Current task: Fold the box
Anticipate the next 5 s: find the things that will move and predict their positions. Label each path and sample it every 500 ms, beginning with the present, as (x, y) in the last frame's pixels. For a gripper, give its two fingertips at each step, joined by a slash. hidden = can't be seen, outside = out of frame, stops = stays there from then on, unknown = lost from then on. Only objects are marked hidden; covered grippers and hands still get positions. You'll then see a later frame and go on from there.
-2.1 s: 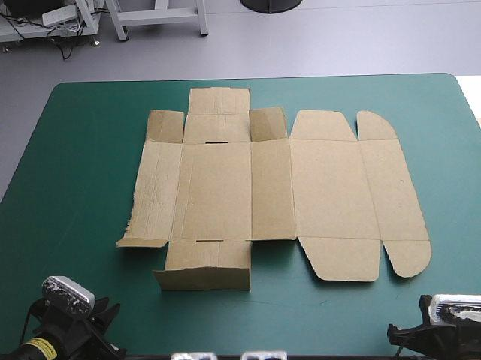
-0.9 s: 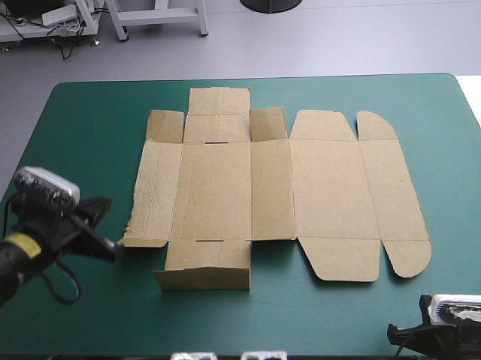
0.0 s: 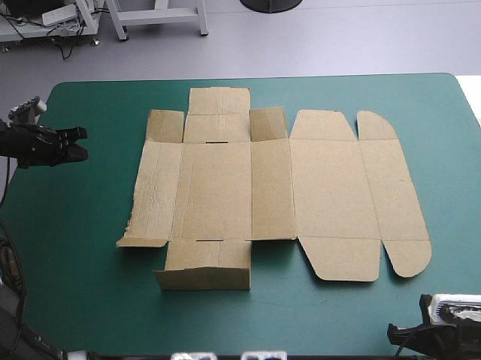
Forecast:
brown cardboard box: (276, 189) (276, 189) (276, 189) (276, 189) (275, 187) (268, 180) (274, 179) (297, 213) (276, 237) (282, 243) (284, 248)
left gripper: (86, 134)/(88, 155) (115, 176)/(102, 186) (136, 203)/(122, 215) (151, 207)/(141, 215) (156, 202)/(153, 205) (153, 173)/(149, 175) (164, 148)/(162, 147) (196, 142)/(194, 137) (214, 143)/(213, 137) (228, 154)/(228, 148) (234, 172)/(233, 165)
right gripper: (390, 325)/(422, 295) (394, 324)/(429, 296) (395, 324)/(429, 296) (395, 324)/(429, 296) (395, 324)/(429, 296) (395, 324)/(429, 296) (394, 324)/(427, 296) (392, 325)/(425, 295) (390, 325)/(423, 295) (397, 310)/(428, 277) (409, 219)/(434, 195)

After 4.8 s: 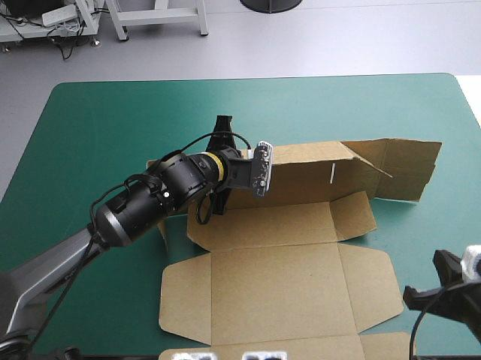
brown cardboard box: (286, 247) (282, 250) (282, 250) (282, 250) (279, 251) (277, 251) (271, 249) (268, 250) (265, 251) (263, 253) (260, 254)
left gripper: (232, 169)/(231, 163) (237, 175)/(237, 169) (237, 174)/(237, 167) (237, 172)/(237, 165) (237, 171)/(237, 164) (241, 165)/(240, 159) (240, 160)/(238, 154) (240, 159)/(238, 154) (241, 162)/(239, 157) (241, 166)/(240, 160) (241, 169)/(241, 163)
right gripper: (407, 287)/(437, 251) (412, 135)/(429, 125) (397, 136)/(411, 126) (383, 139)/(393, 129) (380, 155)/(387, 146) (385, 167)/(389, 159) (383, 171)/(386, 164) (382, 187)/(385, 179) (368, 198)/(374, 190) (355, 208)/(364, 200) (342, 218)/(353, 210)

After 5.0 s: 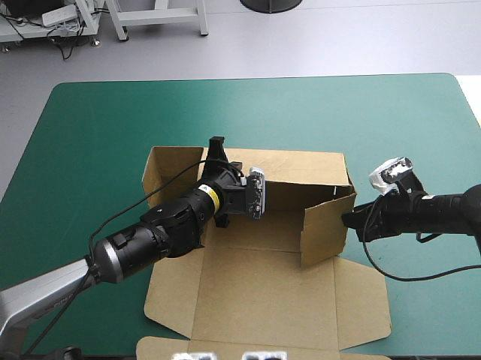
brown cardboard box: (260, 254) (261, 254) (269, 253) (273, 249) (275, 246) (275, 249) (288, 251) (295, 252) stops
left gripper: (241, 169)/(241, 164) (243, 167)/(243, 162) (245, 168)/(245, 163) (253, 159)/(248, 145) (246, 139)/(236, 120) (165, 100)/(160, 96) (123, 124)/(124, 123) (99, 140)/(104, 142) (100, 145)/(105, 148) (103, 147)/(108, 149) (105, 147)/(111, 149)
right gripper: (342, 218)/(353, 210) (339, 205)/(354, 197) (339, 186)/(359, 182) (346, 180)/(361, 177) (353, 176)/(362, 174) (347, 168)/(356, 166) (334, 159)/(343, 157) (328, 150)/(342, 149) (343, 142)/(360, 147) (349, 151)/(365, 154) (336, 168)/(350, 162)

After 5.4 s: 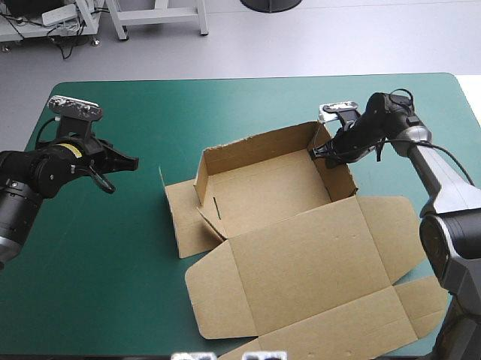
brown cardboard box: (302, 248) (283, 170) (271, 139) (279, 146) (292, 151) (295, 155) (293, 163) (281, 168) (270, 173) (258, 180) (249, 221)
left gripper: (106, 142)/(112, 145) (108, 107)/(110, 111) (124, 93)/(125, 98) (158, 93)/(159, 97) (187, 97)/(188, 101) (195, 103)/(196, 108) (194, 108)/(195, 114) (186, 119)/(186, 124) (178, 115)/(178, 121) (171, 114)/(169, 119) (181, 148)/(171, 149)
right gripper: (329, 166)/(340, 161) (362, 82)/(373, 80) (375, 48)/(386, 48) (370, 59)/(380, 59) (365, 64)/(376, 64) (354, 69)/(365, 68) (338, 77)/(350, 77) (320, 85)/(332, 85) (313, 90)/(325, 89) (307, 95)/(318, 94) (302, 129)/(312, 128)

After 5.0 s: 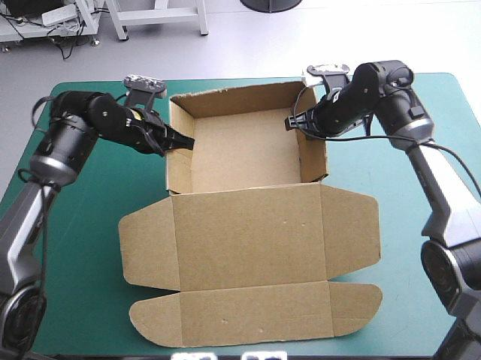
brown cardboard box: (249, 221) (245, 231) (242, 237) (241, 236) (241, 236) (241, 236) (257, 235) (330, 216) (385, 207) (395, 210) (395, 210)
left gripper: (181, 148)/(171, 148) (183, 157)/(173, 158) (192, 153)/(176, 153) (195, 118)/(178, 127) (172, 138)/(165, 154) (123, 237)/(140, 250) (98, 275)/(129, 290) (96, 276)/(128, 291) (96, 276)/(126, 290) (94, 273)/(123, 288) (94, 272)/(122, 289)
right gripper: (302, 129)/(312, 128) (299, 151)/(308, 149) (297, 163)/(309, 159) (295, 147)/(313, 144) (292, 130)/(312, 131) (294, 144)/(313, 141) (302, 152)/(314, 148) (387, 139)/(394, 137) (453, 151)/(467, 147) (469, 132)/(479, 128) (471, 109)/(478, 103)

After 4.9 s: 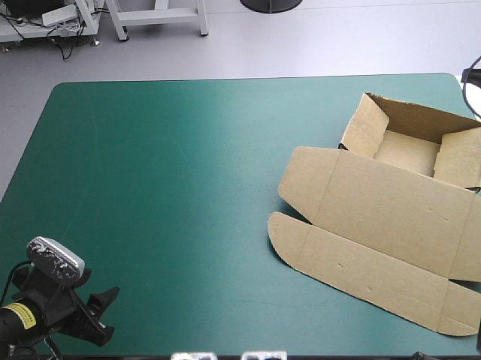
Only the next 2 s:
left gripper: (91, 270)/(119, 288) (109, 281)/(135, 296) (132, 278)/(154, 296) stops
right gripper: (477, 90)/(479, 88) (440, 210)/(461, 186) (409, 305)/(435, 278) (402, 310)/(425, 286) (402, 310)/(425, 286)

